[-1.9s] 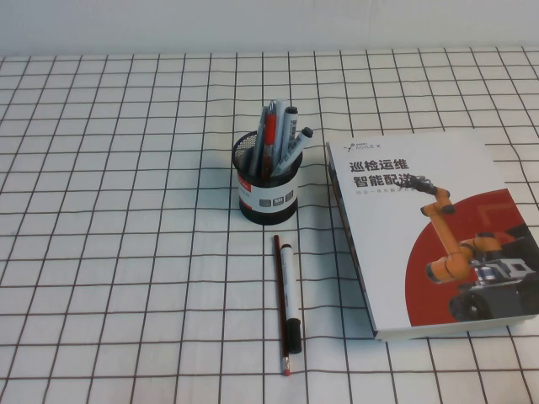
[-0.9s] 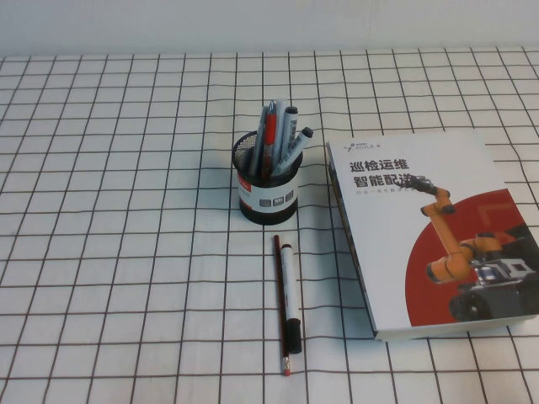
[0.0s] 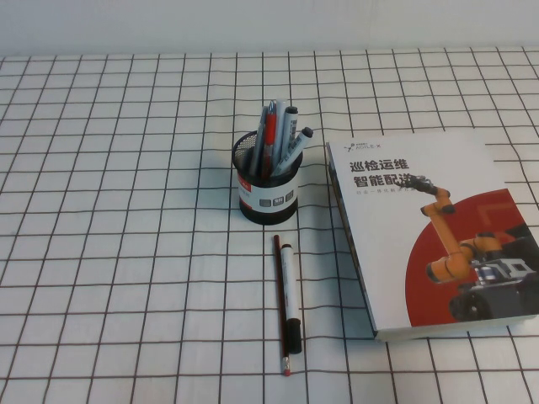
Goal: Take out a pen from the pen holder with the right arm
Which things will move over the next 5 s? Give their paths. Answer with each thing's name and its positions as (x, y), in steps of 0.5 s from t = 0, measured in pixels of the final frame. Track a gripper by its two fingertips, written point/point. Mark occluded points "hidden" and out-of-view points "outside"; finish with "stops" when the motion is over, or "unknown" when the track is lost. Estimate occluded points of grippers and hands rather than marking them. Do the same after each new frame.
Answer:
white marker with black cap: (282, 164) (282, 164) (282, 164) (282, 164) (282, 164) (282, 164) (282, 164) (281, 164) (281, 163) (280, 155) (280, 140)
black robot gripper: outside (472, 226)/(463, 200) (371, 231)/(378, 191) (312, 212)/(317, 154) (293, 197)/(300, 143) (280, 184)/(292, 139) (270, 173)/(285, 136) (273, 169)/(287, 136) (276, 164)/(289, 136) (274, 147)/(284, 119) (268, 121)/(275, 90)

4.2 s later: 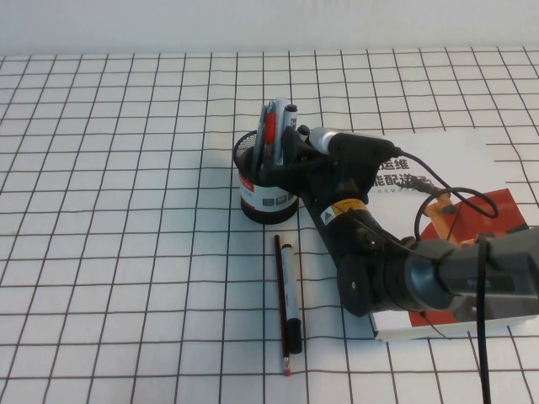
white marker with black cap: (280, 163) (280, 149) (280, 134) (301, 240) (307, 289) (307, 294) stops
black robot gripper: (277, 162)/(290, 136) (271, 136)/(281, 107) (266, 110)/(271, 79) (280, 184)/(294, 180) (291, 239)/(309, 239) (295, 231)/(316, 238) (298, 210)/(321, 227) (300, 198)/(324, 221) outside outside outside

